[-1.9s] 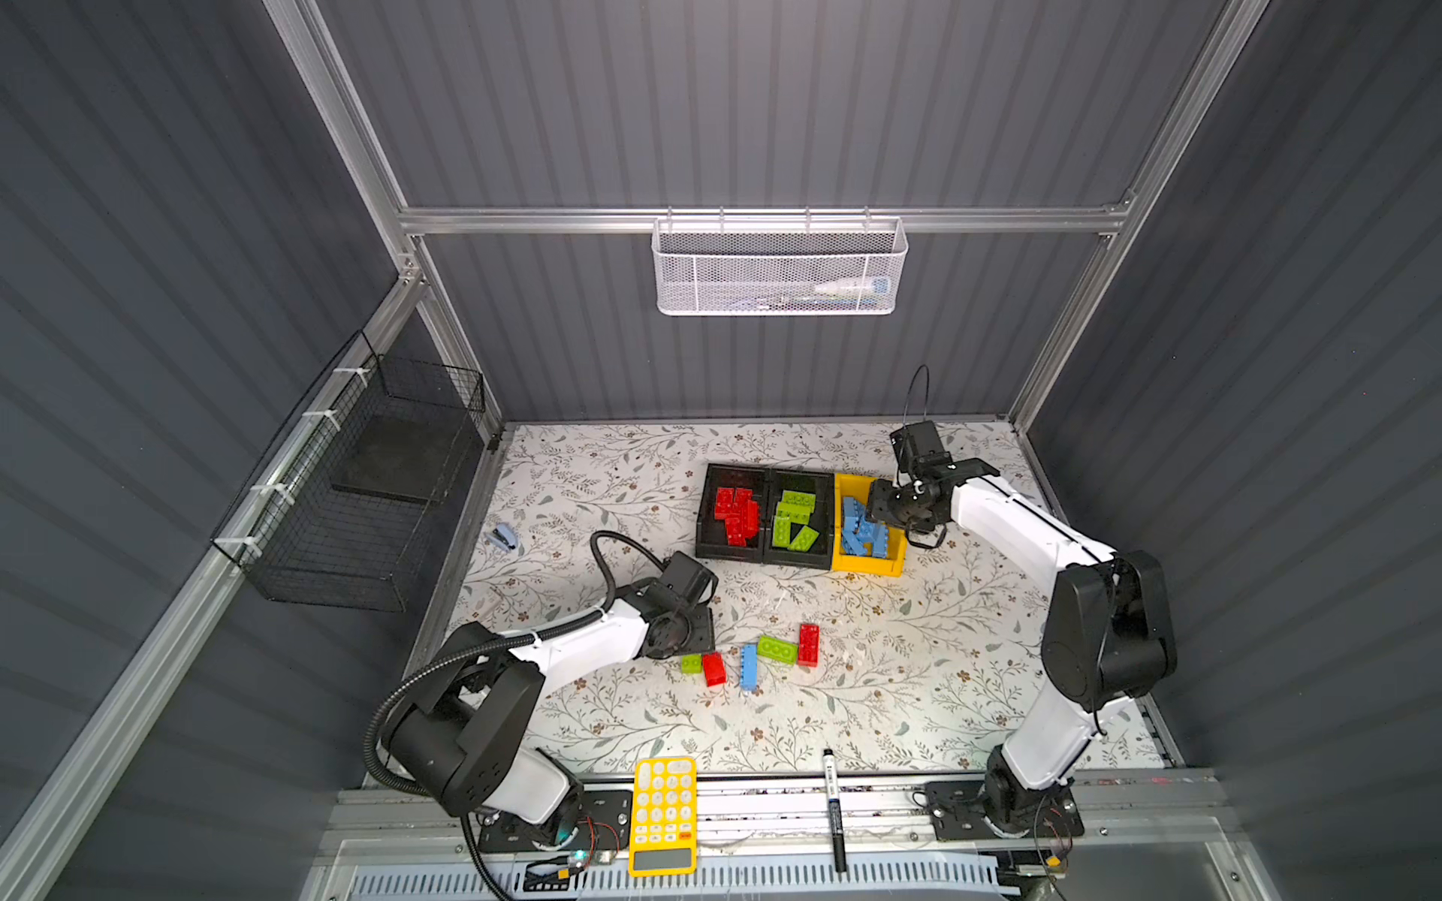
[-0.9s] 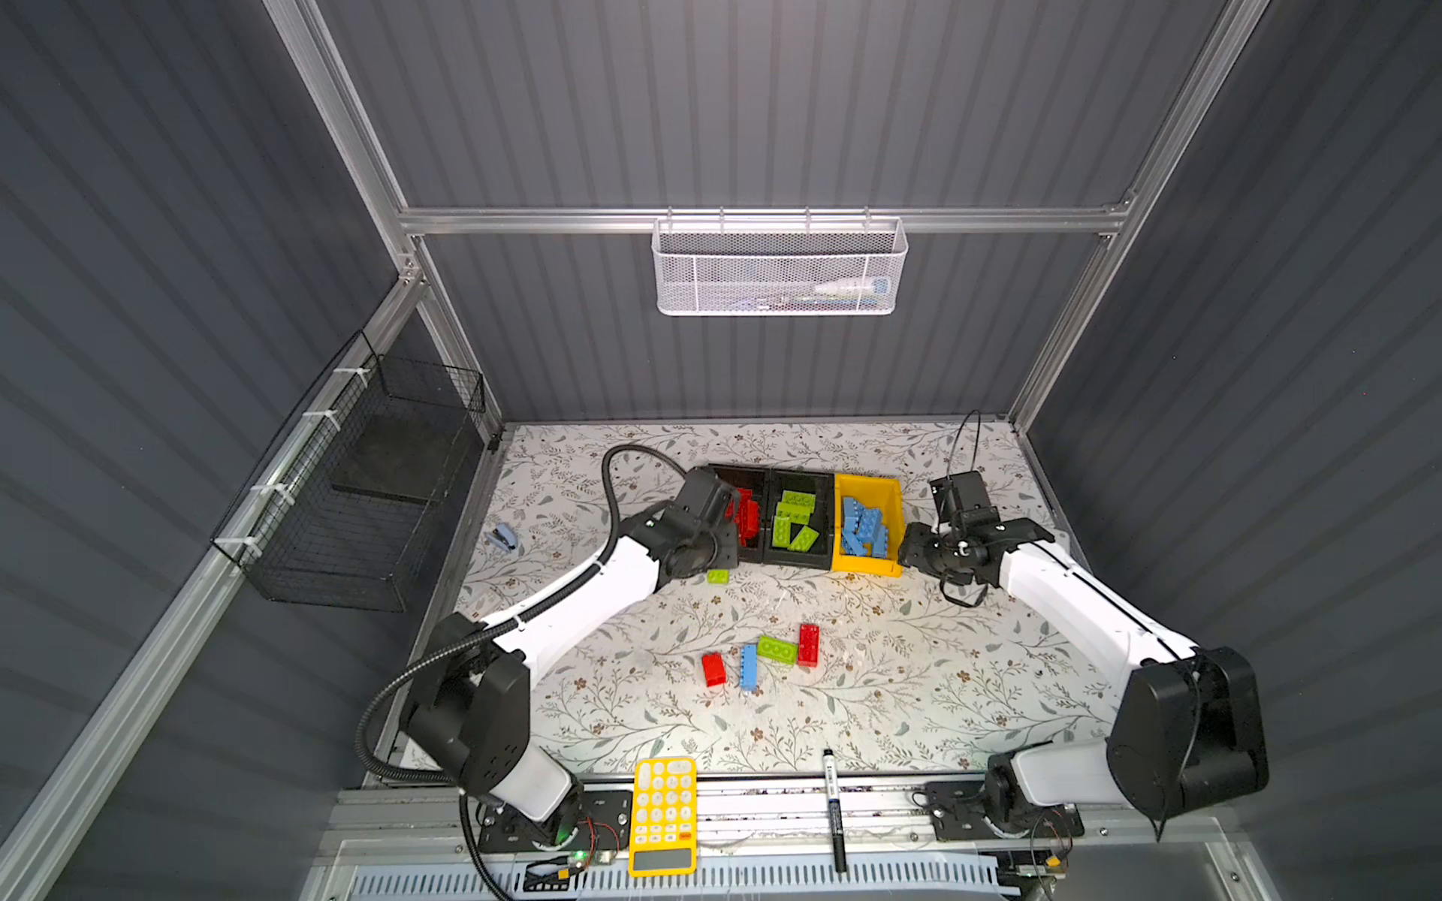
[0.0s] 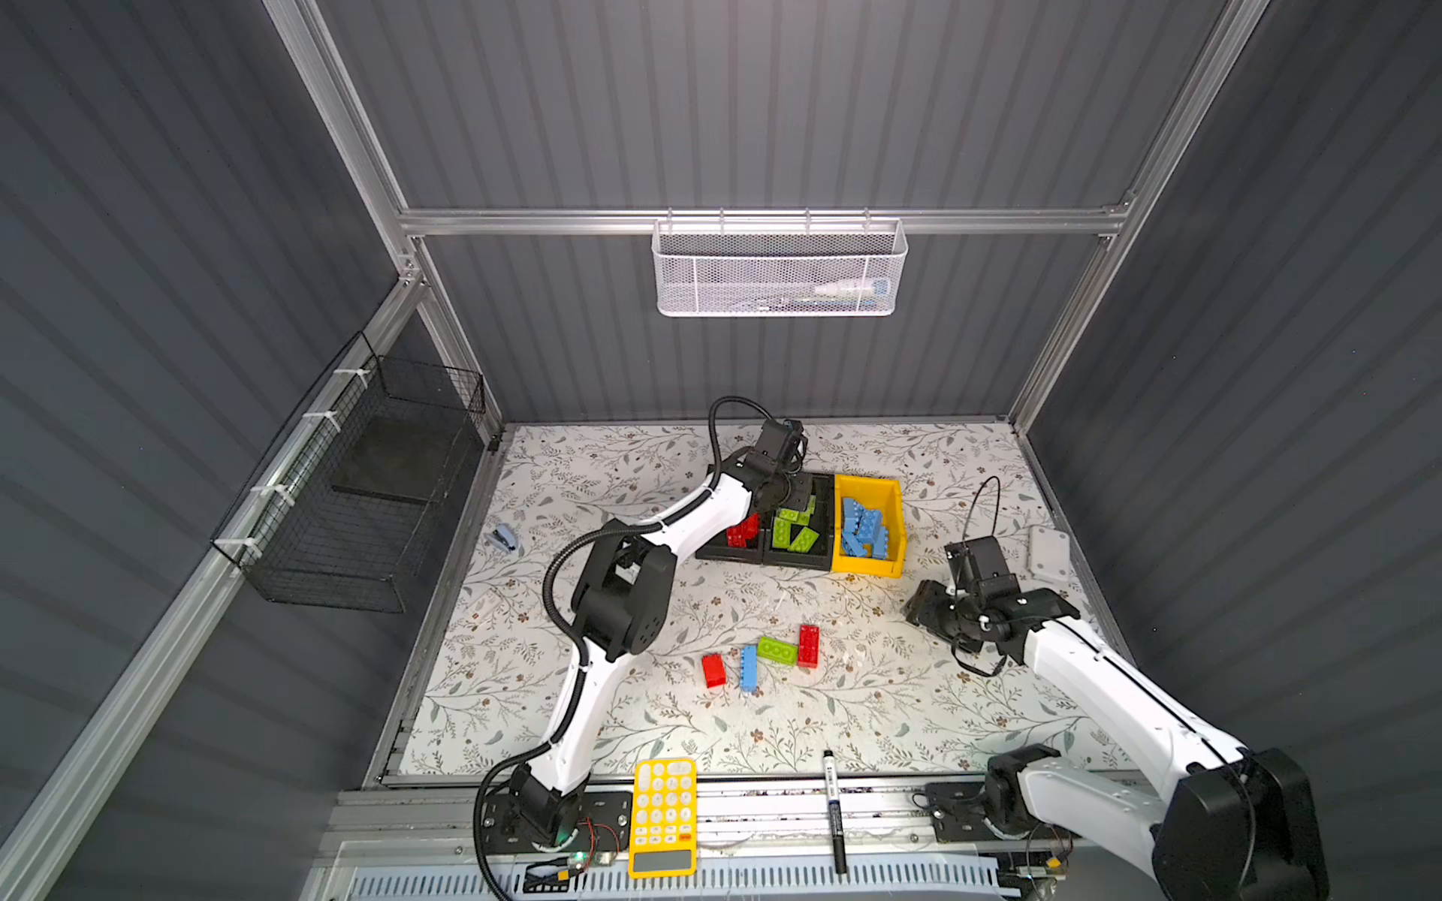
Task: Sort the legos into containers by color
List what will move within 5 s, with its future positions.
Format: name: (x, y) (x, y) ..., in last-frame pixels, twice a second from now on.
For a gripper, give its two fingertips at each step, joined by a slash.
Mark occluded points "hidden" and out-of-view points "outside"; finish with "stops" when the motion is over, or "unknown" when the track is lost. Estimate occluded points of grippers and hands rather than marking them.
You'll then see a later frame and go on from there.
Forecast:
long red lego brick: (809, 644) (809, 644) (809, 644) (809, 646) (813, 634) (793, 571) (755, 510) (738, 514) stops
left gripper: (782, 507)/(807, 507) (777, 502)/(804, 500) (755, 487)/(780, 487) (705, 515)/(728, 515) (684, 529)/(706, 529) (680, 550)/(702, 547) (674, 597)/(697, 591) (685, 641)/(709, 635) (698, 665)/(725, 661) (702, 676)/(731, 672) (701, 683)/(728, 678)
right gripper: (906, 617)/(924, 628) (872, 637)/(892, 646) (813, 626)/(836, 631) (802, 634)/(826, 637) (799, 624)/(824, 626) (781, 563)/(805, 565) (744, 501)/(769, 503) (730, 500)/(757, 502) (764, 499)/(790, 503) (808, 497)/(832, 503) (816, 505)/(840, 511)

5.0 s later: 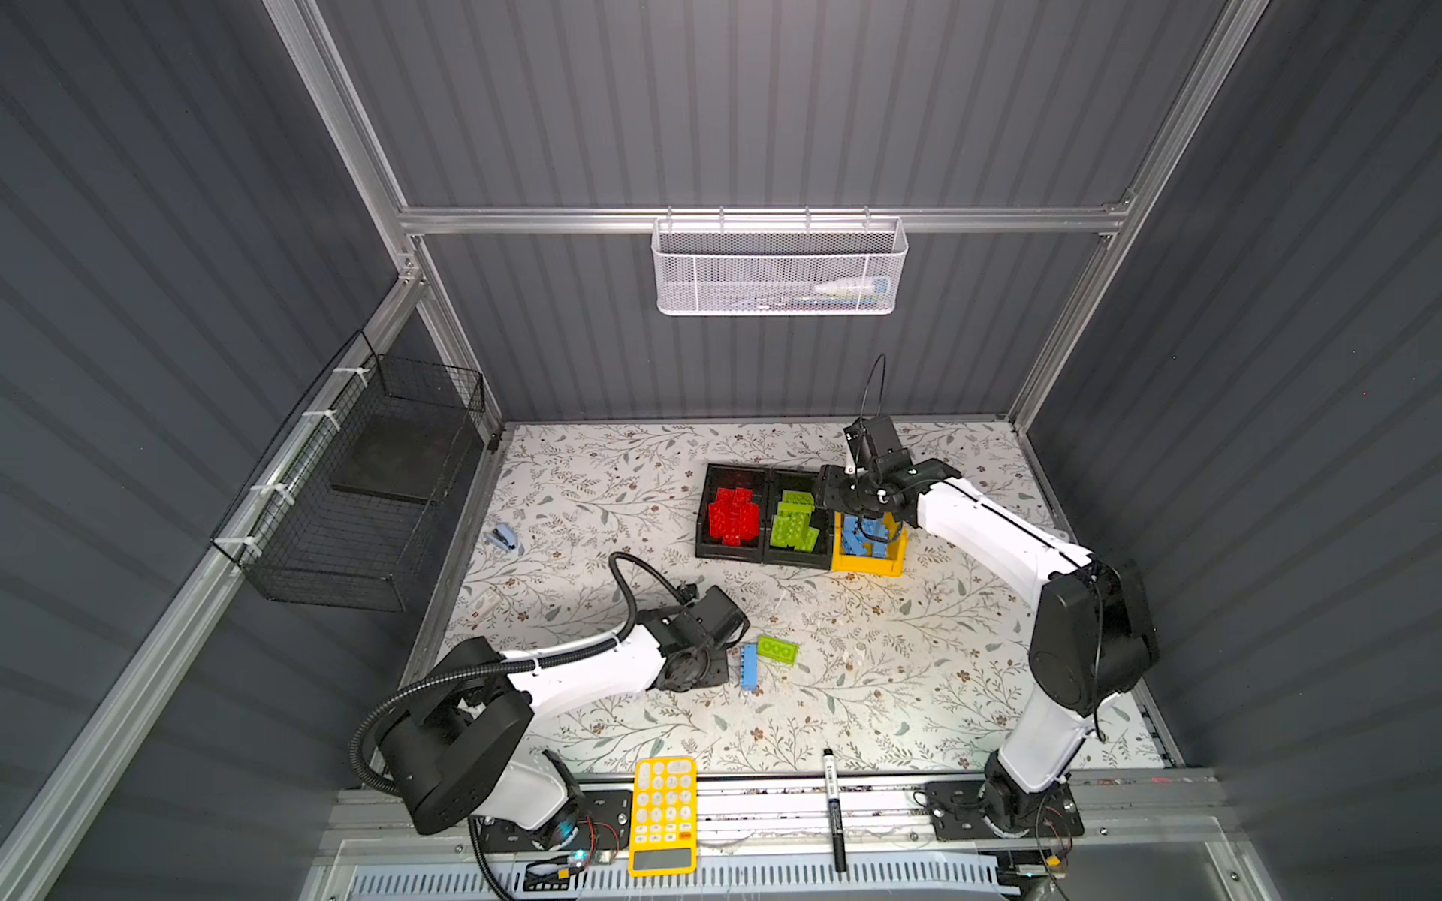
long green lego brick: (777, 649) (777, 649) (777, 649) (777, 649) (777, 649) hidden hidden hidden hidden (809, 518) (813, 518)
left gripper: (701, 683)/(728, 678) (707, 624)/(732, 622) (730, 532)/(755, 532) (725, 509)/(750, 509) (721, 496)/(746, 493) (678, 521)/(700, 521) (674, 525)/(696, 525) (673, 531)/(696, 530) (668, 562)/(692, 558) (701, 611)/(728, 608) (731, 647)/(758, 646)
right gripper: (816, 505)/(840, 511) (840, 527)/(863, 536) (858, 581)/(881, 590) (834, 628)/(852, 644) (786, 635)/(804, 653) (762, 651)/(784, 669) (769, 642)/(791, 660) (784, 606)/(804, 623) (805, 516)/(823, 528) (798, 503)/(821, 511) (824, 501)/(849, 506)

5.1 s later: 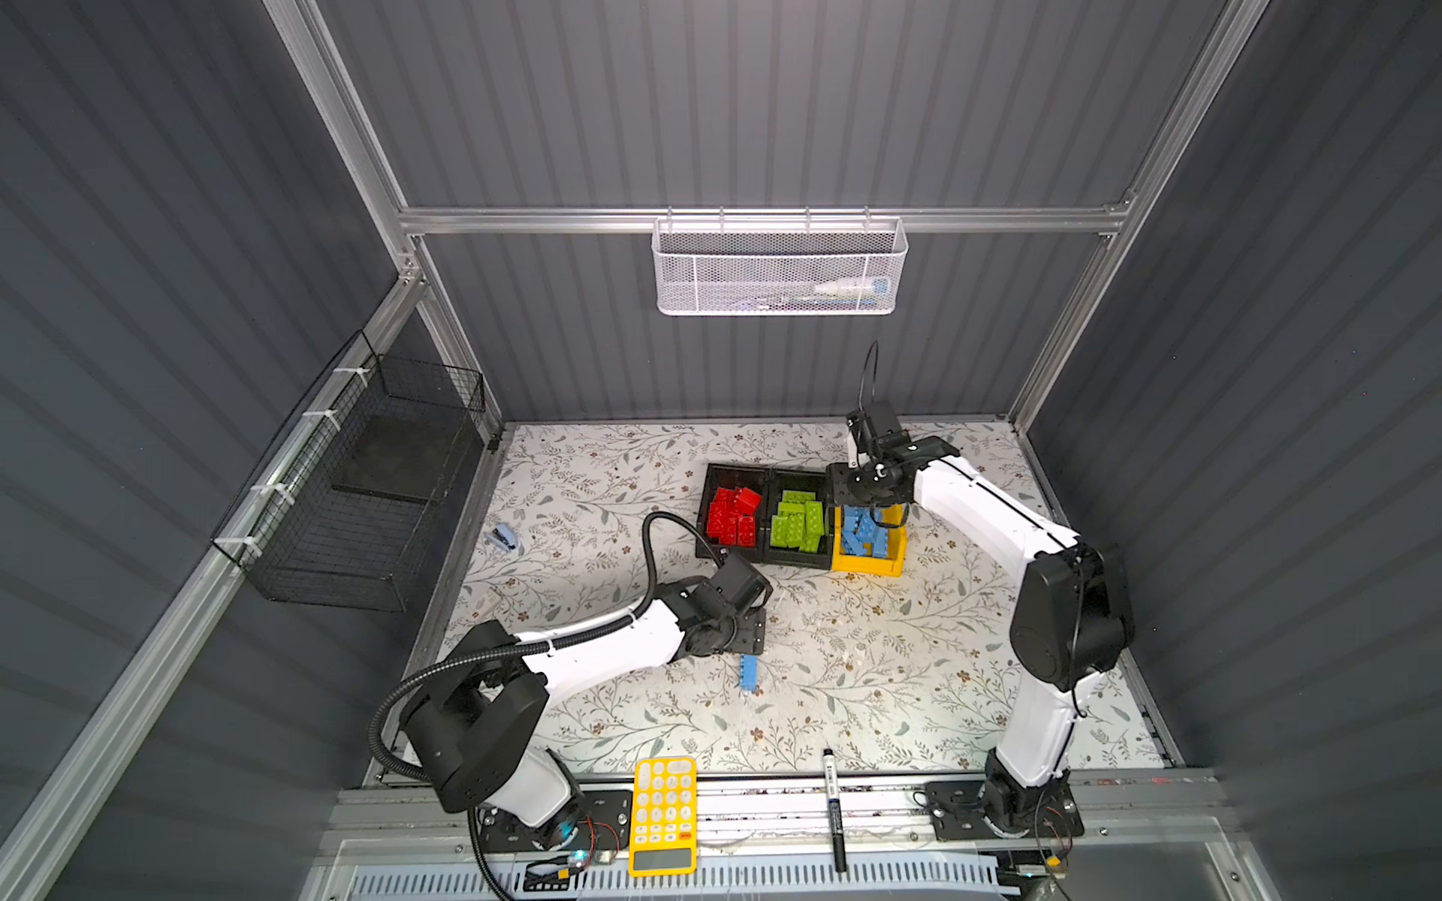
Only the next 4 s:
long blue lego brick: (748, 667) (746, 669) (746, 651) (766, 547) (808, 515) (843, 511) (879, 507) stops
left gripper: (737, 653)/(764, 653) (735, 669)/(759, 671) (737, 651)/(764, 653) (757, 554)/(784, 556) (793, 518)/(819, 518) (820, 508)/(844, 506) (847, 498)/(870, 493) (647, 514)/(666, 508) (534, 583)/(550, 572)
right gripper: (831, 500)/(856, 505) (843, 511)/(868, 518) (847, 518)/(872, 525) (879, 552)/(899, 561) (890, 572)/(910, 582) (899, 581)/(918, 593) (908, 590)/(926, 604) (935, 566)/(951, 577) (958, 579)/(973, 588)

